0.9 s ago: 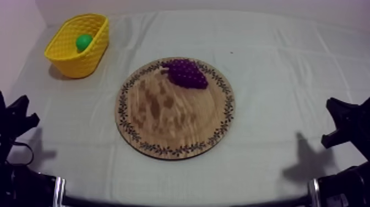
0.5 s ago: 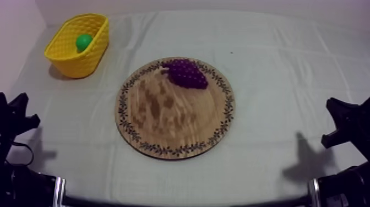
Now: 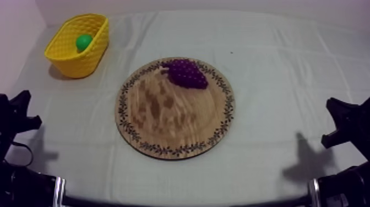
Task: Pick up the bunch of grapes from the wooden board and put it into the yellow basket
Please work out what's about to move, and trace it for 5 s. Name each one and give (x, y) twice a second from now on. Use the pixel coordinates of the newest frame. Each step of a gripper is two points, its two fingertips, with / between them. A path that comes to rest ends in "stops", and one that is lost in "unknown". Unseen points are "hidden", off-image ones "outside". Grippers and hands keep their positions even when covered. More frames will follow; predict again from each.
robot's left gripper: (30, 95)/(30, 95) (24, 68)/(24, 68) (36, 15)/(36, 15) outside (164, 4)/(164, 4) (171, 25)/(174, 30) (155, 17)/(175, 51) (157, 39)/(171, 74) (167, 52)/(178, 85) (176, 58)/(185, 89) (179, 60)/(189, 89)

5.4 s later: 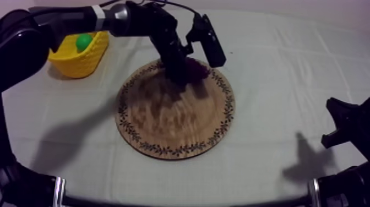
purple grape bunch: (188, 71) (168, 58) (122, 59) (94, 33) (66, 8) (67, 17) (74, 35) (80, 49) stops
robot's left gripper: (177, 61)/(186, 83) (157, 49)/(167, 69) (107, 53)/(120, 72) (70, 14)/(90, 22) (60, 2)/(80, 2) (69, 28)/(87, 29) (62, 23)/(88, 26) outside (8, 5)/(8, 5) (13, 68)/(13, 68) (28, 95)/(28, 95)

